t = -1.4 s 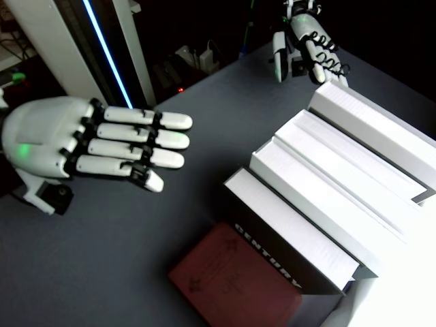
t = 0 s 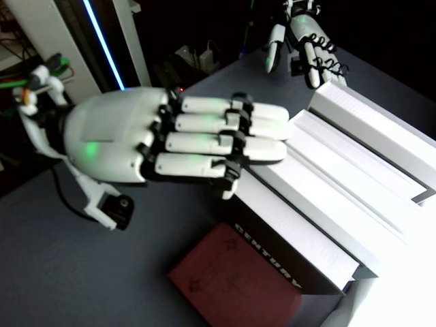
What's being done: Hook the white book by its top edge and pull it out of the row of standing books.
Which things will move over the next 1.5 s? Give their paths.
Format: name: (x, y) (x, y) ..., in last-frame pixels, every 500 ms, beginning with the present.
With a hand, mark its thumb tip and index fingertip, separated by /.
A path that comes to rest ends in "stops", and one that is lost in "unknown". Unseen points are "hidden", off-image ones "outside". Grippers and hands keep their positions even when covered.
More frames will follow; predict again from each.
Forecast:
thick white book: (313, 211) (291, 190) (269, 170) (249, 173)
left robot hand: (194, 112)/(287, 114) (180, 99)/(235, 105) (166, 85)/(182, 96) (147, 94)/(179, 114)
right robot hand: (269, 72)/(315, 87) (271, 70)/(320, 82) (273, 69)/(325, 77) (274, 66)/(328, 75)

